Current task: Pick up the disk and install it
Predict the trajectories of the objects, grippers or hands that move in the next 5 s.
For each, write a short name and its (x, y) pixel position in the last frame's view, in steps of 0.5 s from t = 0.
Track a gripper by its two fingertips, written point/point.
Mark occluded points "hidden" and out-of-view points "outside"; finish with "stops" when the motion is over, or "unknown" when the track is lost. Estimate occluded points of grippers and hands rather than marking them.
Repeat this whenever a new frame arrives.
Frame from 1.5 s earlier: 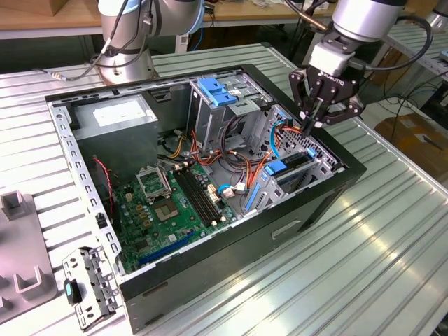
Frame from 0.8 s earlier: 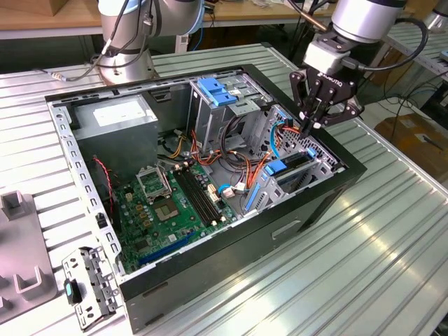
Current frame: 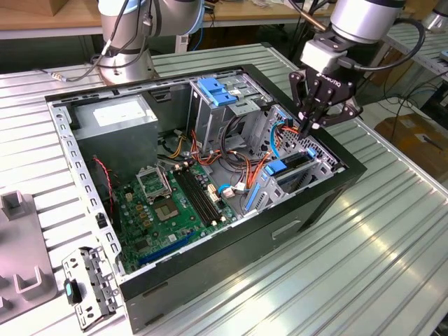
gripper: (304, 130)/(307, 132) (304, 130)/(307, 133) (304, 130)/(307, 133) (304, 131)/(307, 133) (305, 131)/(308, 134) (305, 131)/(308, 134) (305, 131)/(308, 134) (304, 133)/(307, 135) (300, 135)/(303, 137) (301, 138)/(304, 140) (300, 143)/(303, 145)

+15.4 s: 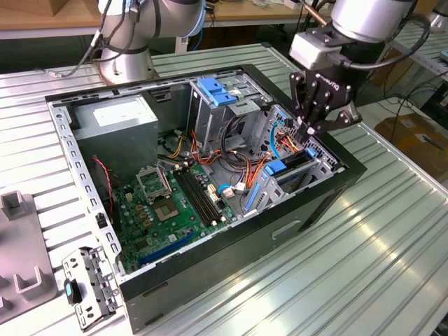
gripper: (303, 137)/(303, 137) (306, 128)/(306, 128) (297, 120)/(297, 120) (288, 112)/(288, 112) (289, 113)/(289, 113) (292, 116)/(292, 116) (292, 117)/(293, 117) (292, 117)/(293, 117) (293, 118)/(293, 118) stops

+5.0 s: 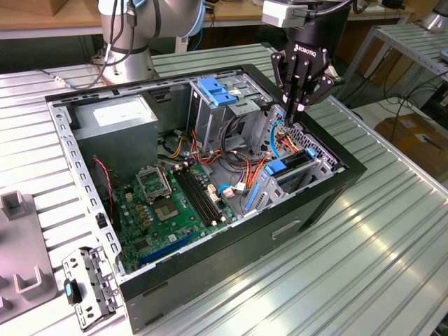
gripper: (290, 116)/(296, 120) (291, 117)/(296, 120) (288, 116)/(294, 120) (286, 120)/(292, 124) (286, 122)/(291, 126) (287, 123)/(290, 125) (287, 123)/(290, 125) (287, 123)/(290, 125) (289, 125)/(292, 127) (293, 130)/(296, 131) (295, 133)/(298, 135)

